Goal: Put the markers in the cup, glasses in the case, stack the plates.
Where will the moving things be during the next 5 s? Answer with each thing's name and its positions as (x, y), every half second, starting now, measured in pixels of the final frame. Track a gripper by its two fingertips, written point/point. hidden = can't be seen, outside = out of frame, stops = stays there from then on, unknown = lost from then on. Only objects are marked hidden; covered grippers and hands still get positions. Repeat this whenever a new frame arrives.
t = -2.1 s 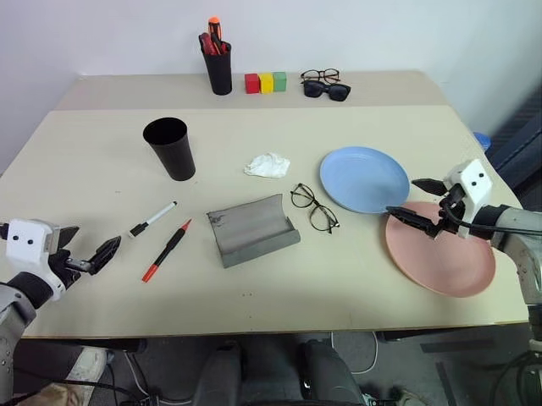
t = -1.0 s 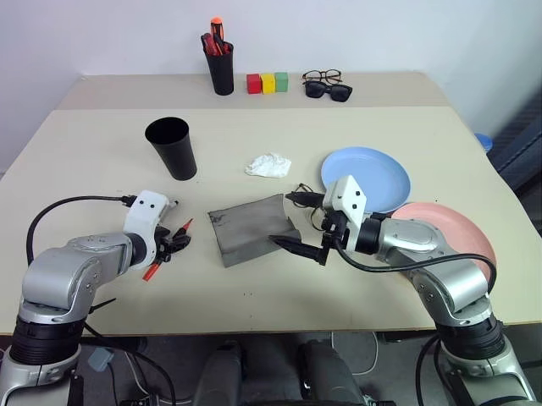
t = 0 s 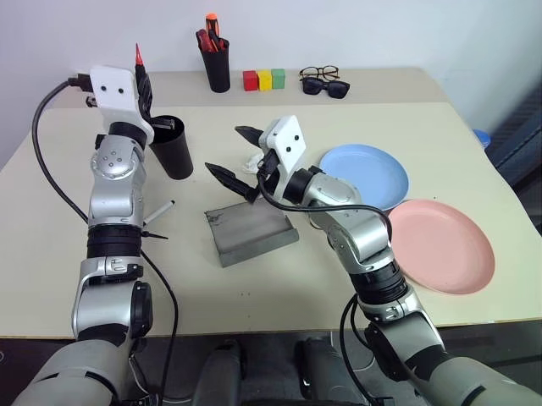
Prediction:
red and black marker: (145, 88) (154, 114) (168, 134) (170, 140) (170, 141) (172, 140) (177, 139) stops
white marker with black cap: (151, 219) (150, 219) (149, 219) (146, 221) (148, 220) (147, 185) (147, 127) (160, 120) (175, 146) stops
left gripper: (147, 74)/(140, 71) (151, 84)/(131, 82) (156, 85)/(122, 85) (159, 173)/(123, 163) (166, 221)/(148, 212) (159, 177)/(151, 174) (151, 113)/(143, 112) (157, 90)/(143, 89) (181, 123)/(160, 114) (251, 262)/(237, 234) (243, 251)/(239, 244)
right gripper: (205, 163)/(235, 128) (205, 170)/(234, 134) (204, 176)/(232, 140) (222, 199)/(243, 157) (232, 223)/(247, 176) (223, 227)/(239, 179) (212, 222)/(229, 174) (215, 218)/(233, 172) (240, 215)/(257, 171) (288, 220)/(304, 180) (290, 221)/(306, 183)

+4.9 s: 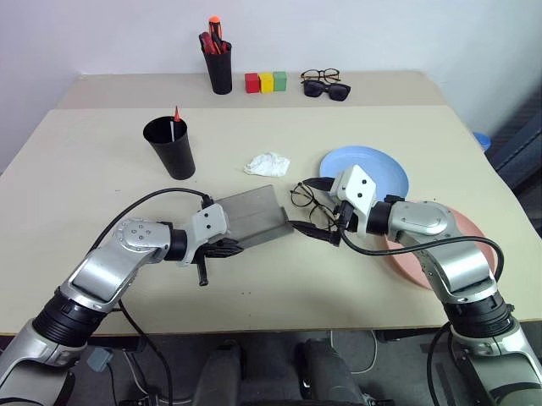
thin round-framed glasses: (314, 208) (314, 208) (314, 208) (315, 206) (317, 202) (317, 202) (317, 202) (315, 200) (298, 196) (263, 210) (249, 239)
left gripper: (244, 249)/(239, 242) (233, 252)/(227, 240) (210, 240)/(198, 222) (202, 235)/(187, 214) (208, 239)/(193, 217) (207, 242)/(192, 220) (211, 240)/(197, 219) (212, 240)/(198, 218) (199, 237)/(184, 217) (178, 235)/(159, 217) (177, 224)/(162, 210)
right gripper: (286, 222)/(302, 182) (299, 218)/(317, 186) (300, 213)/(319, 188) (304, 209)/(318, 191) (309, 203)/(316, 192) (304, 205)/(317, 187) (302, 208)/(316, 188) (308, 202)/(315, 193) (294, 198)/(299, 191) (262, 213)/(264, 206) (248, 232)/(248, 218)

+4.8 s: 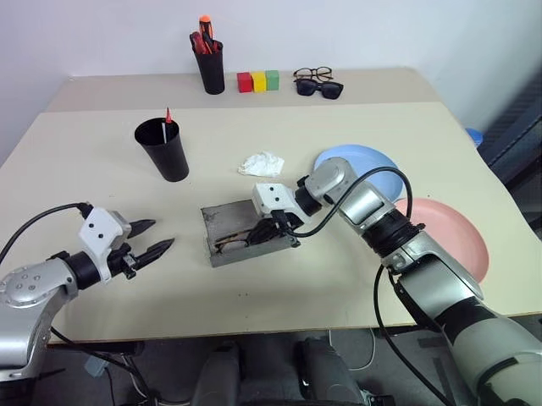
thin round-framed glasses: (246, 239) (253, 240) (252, 241) (253, 244) (257, 246) (259, 245) (259, 245) hidden hidden hidden hidden
gray glasses case: (245, 231) (250, 231) (248, 232) (249, 235) (254, 236) (256, 236) (257, 242) (257, 246) stops
left gripper: (174, 239)/(156, 221) (180, 201)/(171, 194) (217, 192)/(213, 189) (249, 207)/(244, 204) (257, 221)/(252, 217) (237, 207)/(233, 204) (250, 222)/(245, 217) (221, 205)/(216, 202) (189, 207)/(184, 204) (194, 212)/(190, 209) (217, 211)/(213, 209)
right gripper: (246, 242)/(248, 234) (250, 217)/(247, 194) (262, 222)/(268, 192) (284, 222)/(295, 194) (296, 204)/(308, 178) (286, 212)/(296, 184) (285, 214)/(294, 186) (270, 193)/(286, 166) (268, 177)/(281, 156) (302, 189)/(310, 175) (330, 197)/(336, 186)

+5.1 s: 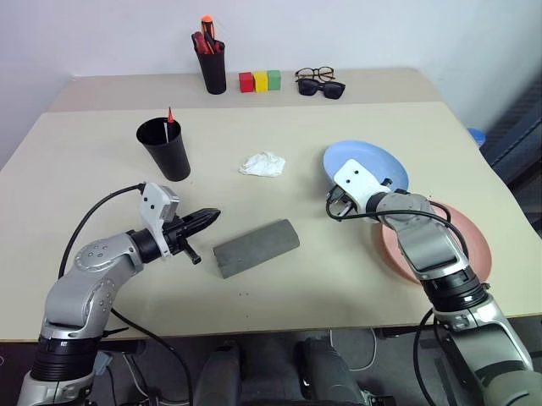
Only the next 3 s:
red and black marker: (172, 140) (185, 139) (175, 141) (171, 141) (171, 141) (177, 140) (177, 140)
white marker with black cap: (169, 147) (180, 145) (172, 148) (168, 148) (168, 148) (174, 147) (174, 147)
blue plate: (366, 172) (440, 192) (442, 248) (443, 244) (441, 244) (448, 247) (445, 247)
crumpled white tissue: (263, 165) (272, 165) (264, 166) (262, 165) (261, 165) (302, 147) (407, 221)
left gripper: (220, 211)/(216, 209) (267, 227)/(263, 222) (261, 225)/(257, 221) (204, 217)/(200, 214) (194, 227)/(190, 224) (202, 224)/(197, 222) (254, 215)/(250, 211)
right gripper: (332, 195)/(338, 185) (404, 222)/(411, 215) (360, 222)/(384, 191) (267, 178)/(285, 161) (263, 173)/(268, 165) (310, 156)/(315, 152) (420, 232)/(426, 227)

